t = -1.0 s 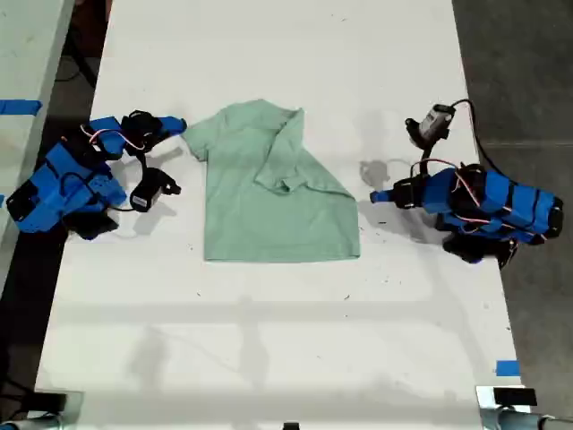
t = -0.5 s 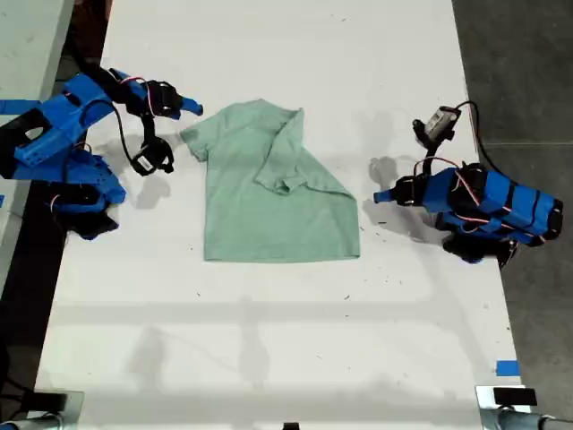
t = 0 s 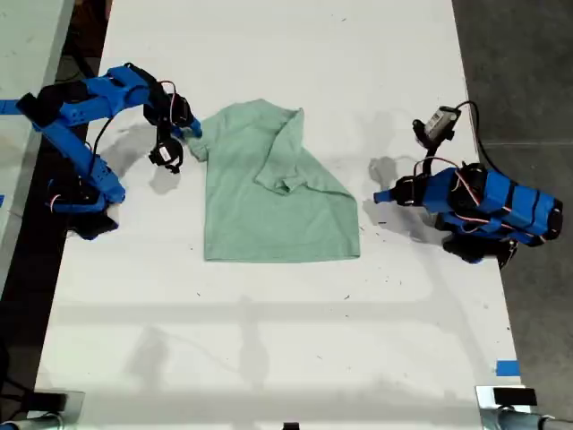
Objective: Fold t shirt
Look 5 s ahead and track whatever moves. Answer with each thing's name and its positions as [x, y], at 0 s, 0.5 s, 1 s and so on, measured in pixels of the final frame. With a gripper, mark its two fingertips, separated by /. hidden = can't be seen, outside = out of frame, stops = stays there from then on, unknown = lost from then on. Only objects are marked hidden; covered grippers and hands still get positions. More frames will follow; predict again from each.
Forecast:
mint green t-shirt: [270, 192] [269, 193] [277, 199] stops
robot's left gripper: [189, 121]/[201, 121] [208, 118]/[208, 118] [283, 144]/[284, 144] [283, 137]/[286, 138] [194, 112]/[194, 112] [184, 141]/[185, 140] [180, 139]/[180, 138] stops

